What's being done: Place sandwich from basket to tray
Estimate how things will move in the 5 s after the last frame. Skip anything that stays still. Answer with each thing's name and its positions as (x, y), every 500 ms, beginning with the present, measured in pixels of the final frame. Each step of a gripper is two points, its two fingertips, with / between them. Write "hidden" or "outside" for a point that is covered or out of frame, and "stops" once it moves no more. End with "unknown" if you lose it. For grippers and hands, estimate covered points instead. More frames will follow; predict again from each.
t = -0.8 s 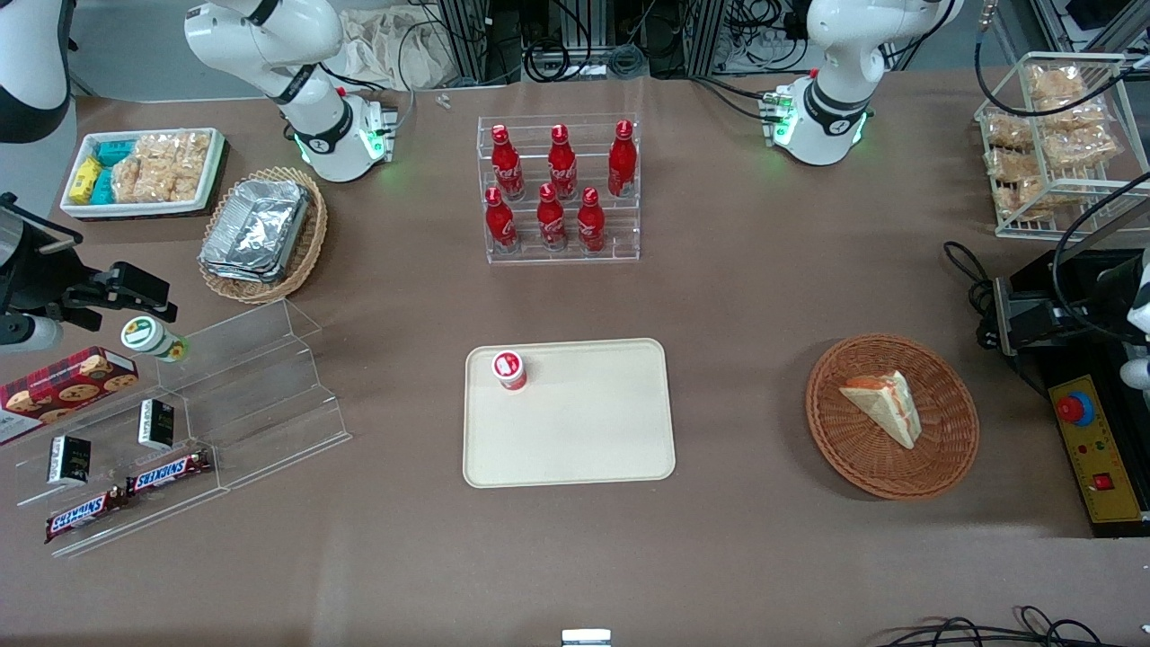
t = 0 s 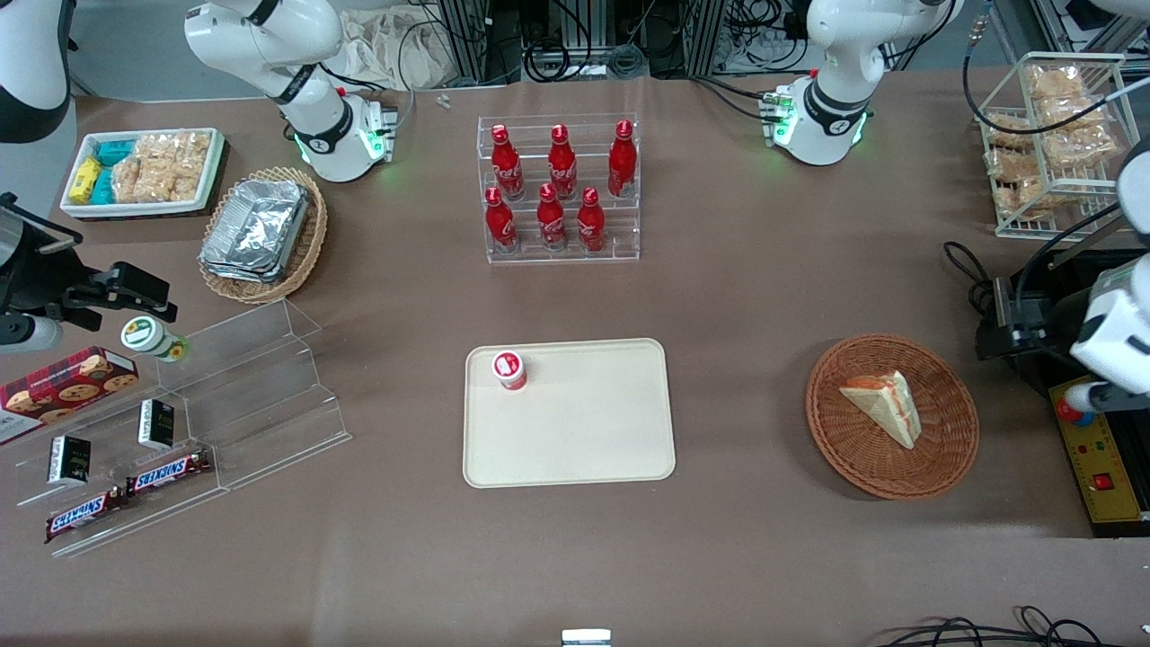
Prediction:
triangular sandwich: (886, 404) (886, 404) (886, 404) (891, 401) (909, 387) (927, 373) (865, 360) (766, 371) (682, 398) (652, 407) (648, 406)
gripper: (980, 358)/(1047, 352) (908, 380)/(964, 370) (879, 406)/(924, 384) (868, 408)/(905, 384) (879, 401)/(889, 394) (942, 365)/(949, 359) (864, 349)/(873, 345) (760, 331)/(770, 330) (665, 369)/(674, 369) (642, 386)/(651, 386) (632, 388)/(659, 388)

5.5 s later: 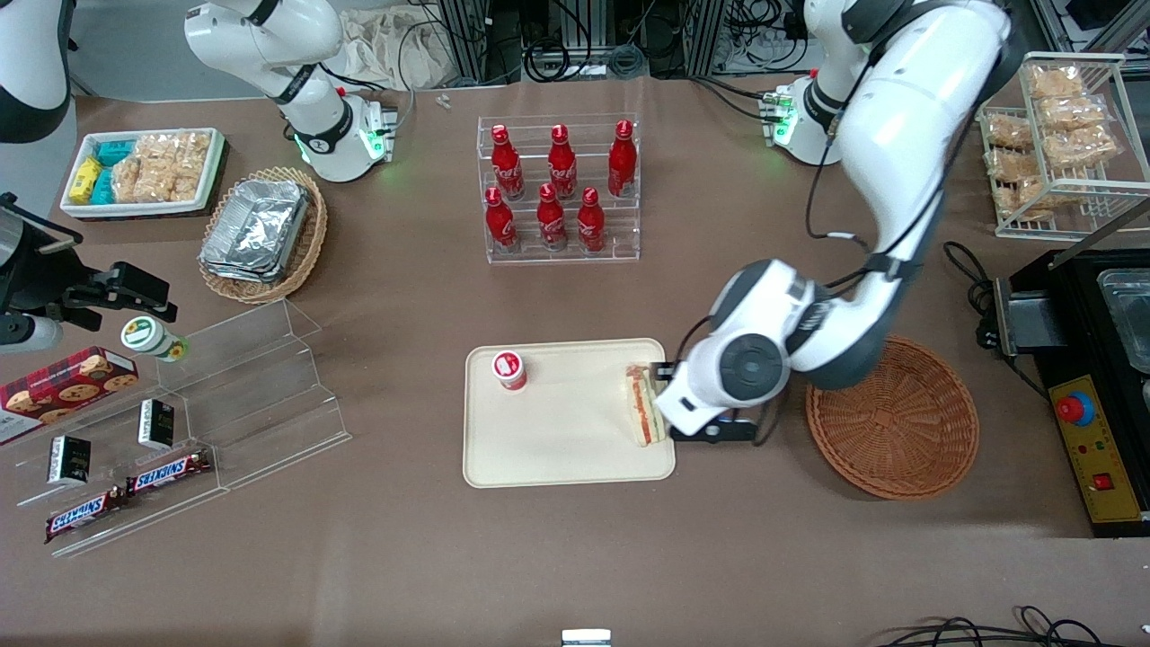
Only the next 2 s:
gripper: (669, 375)/(722, 374) (795, 357)/(857, 361) (917, 333)/(987, 332) (939, 334)/(1011, 330) (981, 333)/(1055, 324)

